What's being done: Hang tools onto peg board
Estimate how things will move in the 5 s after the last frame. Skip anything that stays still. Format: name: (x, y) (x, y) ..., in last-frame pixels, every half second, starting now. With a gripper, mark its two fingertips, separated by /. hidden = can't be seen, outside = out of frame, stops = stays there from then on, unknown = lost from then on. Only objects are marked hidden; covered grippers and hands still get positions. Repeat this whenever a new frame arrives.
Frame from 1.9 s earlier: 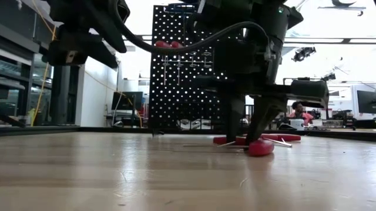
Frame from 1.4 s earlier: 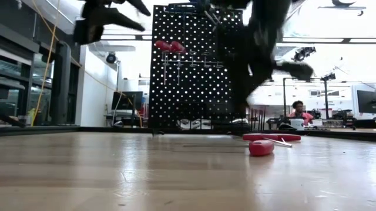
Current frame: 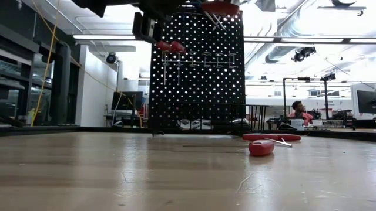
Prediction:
red T-handle hex key: (220, 6) (220, 8) (217, 6) (213, 9) (210, 19) hidden hidden hidden hidden hidden hidden
robot's left gripper: outside outside outside outside (192, 1)/(192, 1) outside outside outside outside outside (163, 6)/outside
robot's right gripper: (206, 6)/(206, 6) (206, 9)/(206, 9) (202, 5)/(202, 5) (200, 3)/(200, 3) outside outside outside outside outside outside outside

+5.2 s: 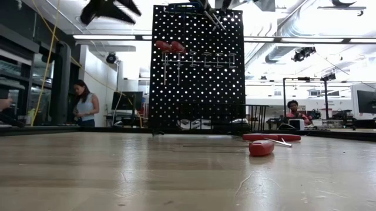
red T-handle hex key: hidden (180, 2) (190, 10) (200, 8) (197, 14) (192, 21) (192, 27) (194, 33) (194, 38) (191, 43) (193, 57)
robot's left gripper: (138, 20)/(143, 13) (132, 28)/(137, 19) (122, 10)/outside stops
robot's right gripper: outside outside (186, 15)/(186, 15) (194, 17)/(194, 17) (197, 23)/(197, 23) (189, 26)/(189, 26) (191, 36)/(191, 36) (194, 44)/(194, 44) (194, 45)/(194, 45) (190, 50)/(190, 50) (185, 49)/(194, 50)

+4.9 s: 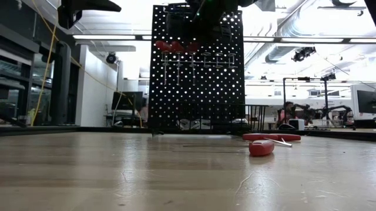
red T-handle hex key: (266, 139) (266, 139) (266, 139) (266, 139) (266, 139) (266, 139) (264, 129) (263, 121) hidden hidden (231, 5)
robot's left gripper: (121, 8)/outside (120, 8)/outside (120, 7)/outside (125, 11)/outside (140, 23)/(145, 10) (147, 29)/(152, 17) (147, 27)/(152, 15) (147, 23)/(151, 10) (151, 26)/(156, 13) stops
robot's right gripper: (185, 50)/(193, 51) (183, 47)/(193, 48) (185, 41)/(197, 43) (269, 58)/(277, 62) (266, 116)/(279, 118) (255, 133)/(268, 134) (263, 156)/(268, 156) (263, 116)/(263, 116) outside outside (231, 10)/(231, 10)

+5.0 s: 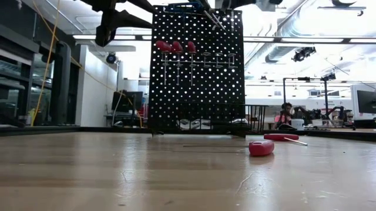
red T-handle hex key: (231, 5) (210, 10) (209, 15) (207, 20) (206, 26) (206, 32) (205, 34) (205, 36) (206, 37) (205, 38) (203, 40)
robot's left gripper: (153, 26)/(157, 14) (150, 27)/(153, 15) (150, 27)/(152, 15) (150, 27)/(152, 15) (149, 28)/(151, 16) (149, 27)/(151, 16) (149, 27)/(151, 15) (148, 28)/(151, 16) (147, 30)/(149, 19) stops
robot's right gripper: (231, 10)/(231, 10) (211, 20)/(211, 20) (206, 27)/(206, 27) (206, 32)/(206, 32) (206, 34)/(206, 34) (206, 41)/(206, 41) (205, 40)/(207, 40) (205, 40)/(212, 41) (205, 42)/(212, 42) (201, 44)/(208, 43) (198, 39)/(204, 38)

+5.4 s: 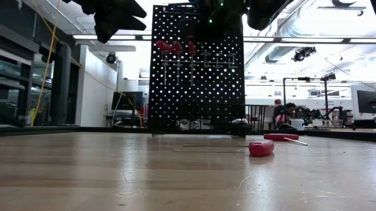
red T-handle hex key: (201, 41) (203, 42) (205, 45) (210, 58) stops
robot's left gripper: (144, 28)/(145, 17) (144, 27)/(143, 17) (144, 27)/(144, 17) (144, 28)/(144, 19) (143, 28)/(143, 18) (136, 31)/(137, 19) (140, 16)/(139, 1) (141, 17)/(140, 3) (142, 24)/(142, 10) stops
robot's right gripper: (197, 44)/(203, 43) (198, 45)/(205, 45) (202, 40)/(203, 40) (203, 39)/(203, 39) (201, 33)/(202, 34) outside/(238, 3) outside (200, 4)/(209, 11) (202, 35)/(213, 36) (206, 48)/(216, 49) (206, 55)/(213, 56)

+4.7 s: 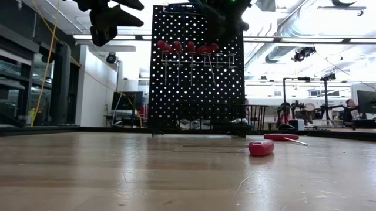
red T-handle hex key: (209, 58) (209, 58) (210, 58) (208, 54) (205, 44) (207, 39) (207, 35) (207, 39) (207, 51) (207, 58) (207, 58)
robot's left gripper: (142, 25)/(142, 11) (142, 25)/(142, 11) (142, 25)/(142, 11) (142, 26)/(142, 13) (141, 28)/(142, 15) (141, 28)/(142, 15) (141, 28)/(142, 15) (141, 28)/(142, 15) (141, 28)/(142, 15) (131, 40)/(132, 29) (130, 35)/(130, 22)
robot's right gripper: (207, 51)/(217, 51) (205, 60)/(211, 60) (208, 58)/(210, 58) (208, 55)/(210, 55) (205, 40)/(206, 41) (208, 37)/(210, 37) (207, 31)/(209, 31) (206, 39)/(208, 40) (204, 39)/(212, 41) (228, 23)/(235, 31) (277, 107)/(295, 108)

